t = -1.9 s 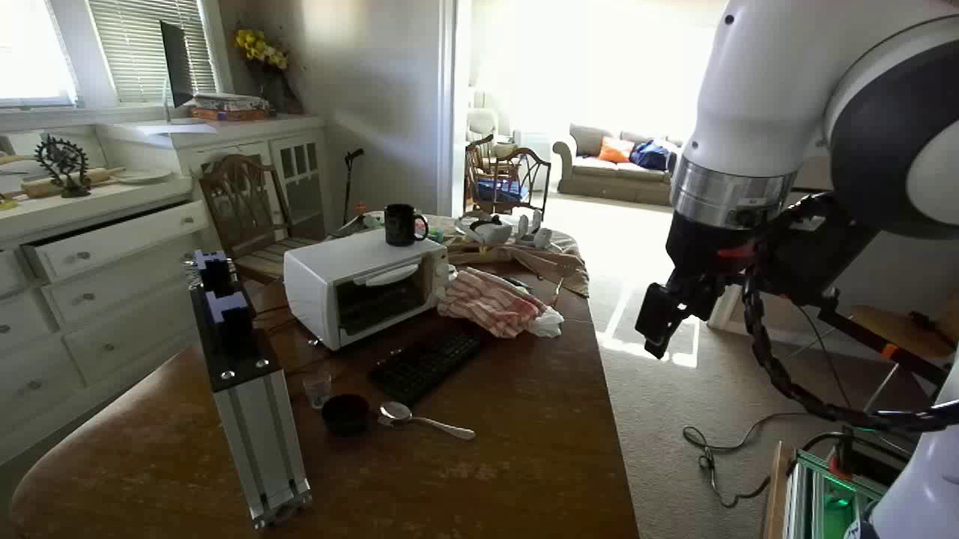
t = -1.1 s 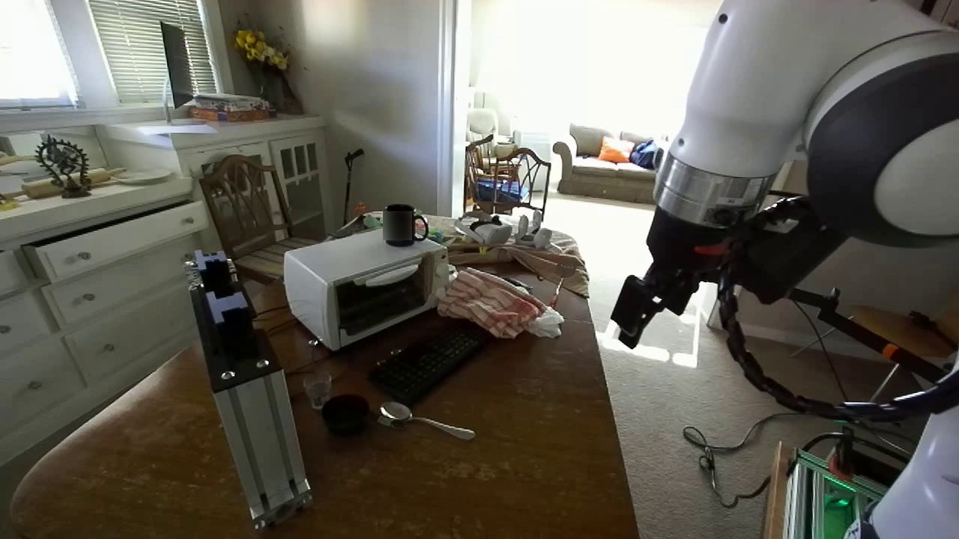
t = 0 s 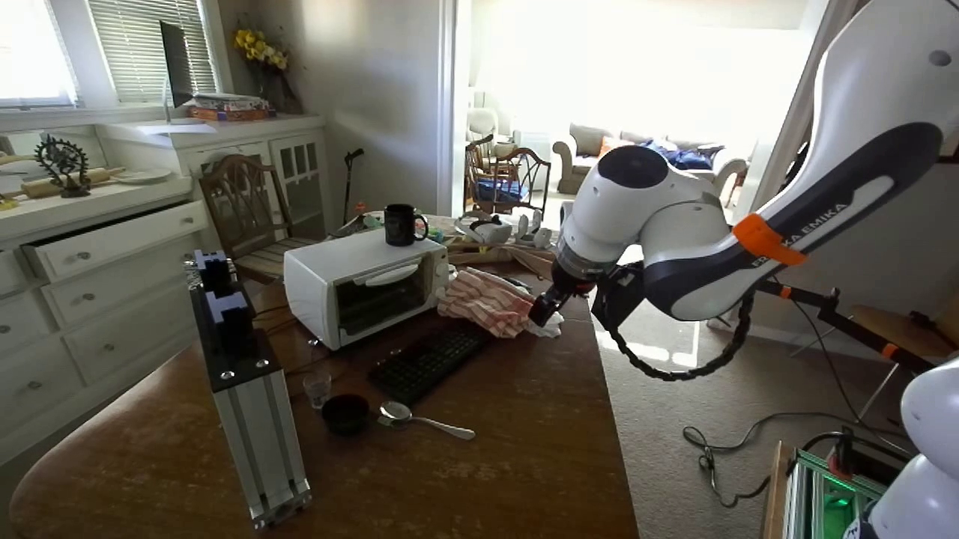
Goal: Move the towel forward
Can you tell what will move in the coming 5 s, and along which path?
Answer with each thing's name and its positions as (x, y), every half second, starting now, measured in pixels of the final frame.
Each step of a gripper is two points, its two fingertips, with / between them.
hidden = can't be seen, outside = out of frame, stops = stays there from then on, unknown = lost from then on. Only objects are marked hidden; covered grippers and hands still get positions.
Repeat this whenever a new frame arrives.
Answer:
gripper: (569, 294)/(540, 322) (560, 270)/(533, 299) (564, 268)/(537, 298) (578, 270)/(552, 303) (555, 315)/(533, 346) (519, 305)/(500, 334) (520, 306)/(502, 336) (523, 310)/(506, 340) (509, 308)/(495, 338) (505, 309)/(493, 338) (500, 320)/(495, 332)

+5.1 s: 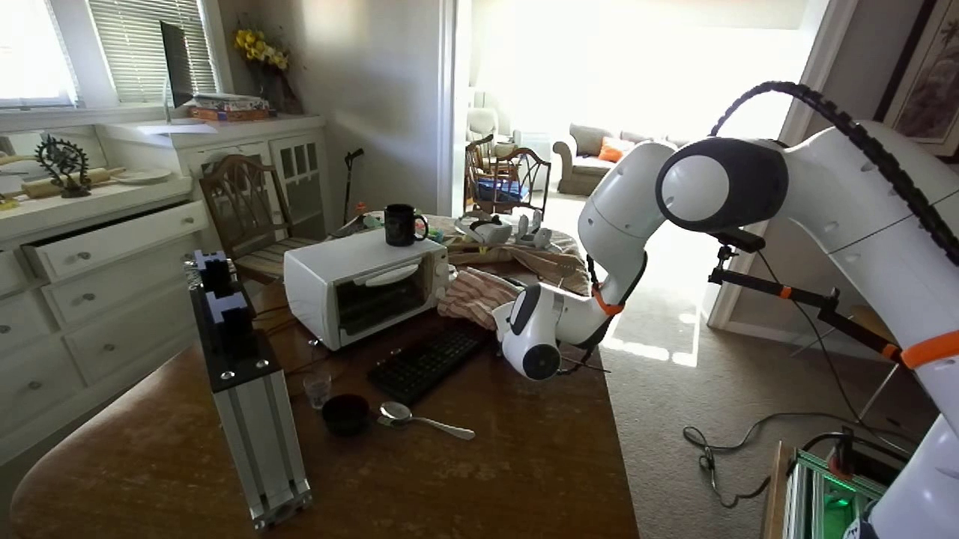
red and white striped towel: (489, 302) (487, 300) (480, 296) (452, 302) (445, 314) (458, 331) (476, 346) (481, 355) (480, 359) (480, 368) (481, 385)
gripper: (499, 321)/(496, 329) (497, 317)/(495, 320) (496, 289)/(494, 292) (467, 257)/(465, 260) (467, 278)/(465, 282) (496, 301)/(495, 305) (530, 321)/(529, 324) (534, 336)/(533, 339) (538, 342)/(537, 345) (529, 351)/(527, 355) (516, 367)/(516, 372)

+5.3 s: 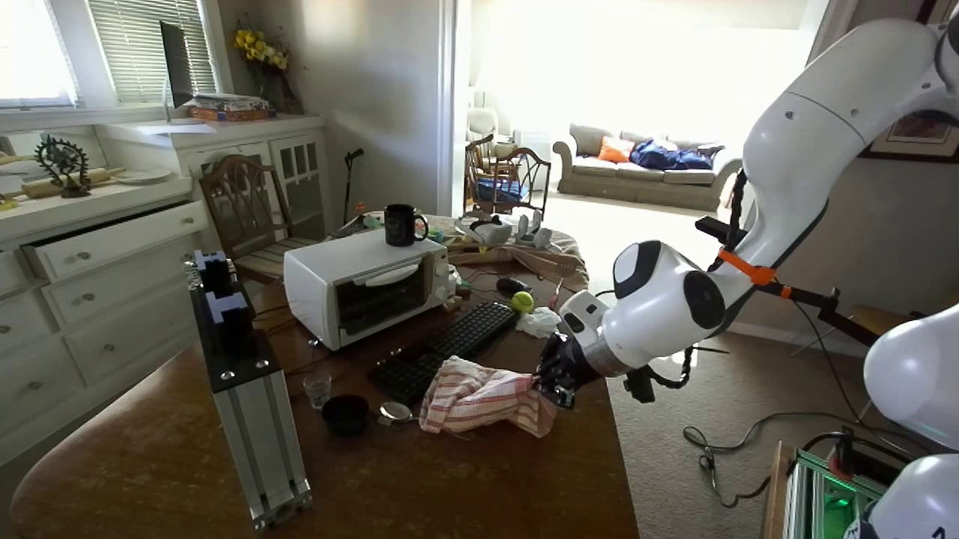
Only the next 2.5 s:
red and white striped towel: (482, 397) (508, 413) (524, 425) stops
gripper: (530, 383)/(531, 387) (571, 410)/(573, 415) (596, 428)/(603, 447) (597, 421)/(615, 465) (587, 385)/(596, 427) (584, 378)/(587, 418)

